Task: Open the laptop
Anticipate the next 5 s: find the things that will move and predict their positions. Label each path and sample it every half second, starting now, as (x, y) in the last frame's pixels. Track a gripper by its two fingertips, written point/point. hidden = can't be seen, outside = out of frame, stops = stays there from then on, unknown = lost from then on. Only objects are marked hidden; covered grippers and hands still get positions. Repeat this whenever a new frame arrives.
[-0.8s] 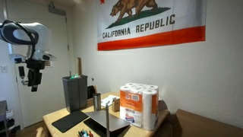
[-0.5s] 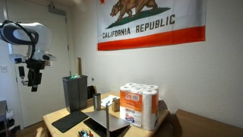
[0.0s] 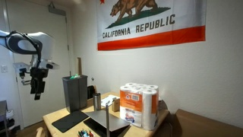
gray laptop: (107, 123) (107, 123) (107, 123) (107, 123) (107, 123) (107, 123) (107, 123) (107, 123) (107, 121) (108, 119) (109, 118)
gripper: (38, 99)/(34, 94) (52, 118)/(46, 112) (66, 125)/(59, 120) (77, 126)/(70, 123) (83, 124)/(77, 123) (88, 122)/(81, 122) (92, 119)/(86, 119) (92, 117)/(87, 117) (99, 104)/(93, 105) (105, 95)/(99, 97) (106, 94)/(100, 96)

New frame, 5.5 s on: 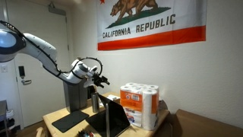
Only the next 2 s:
gripper: (109, 84)/(104, 87) (110, 74)/(105, 78) (104, 76)/(99, 79) (87, 82)/(80, 83) (70, 90)/(63, 88)

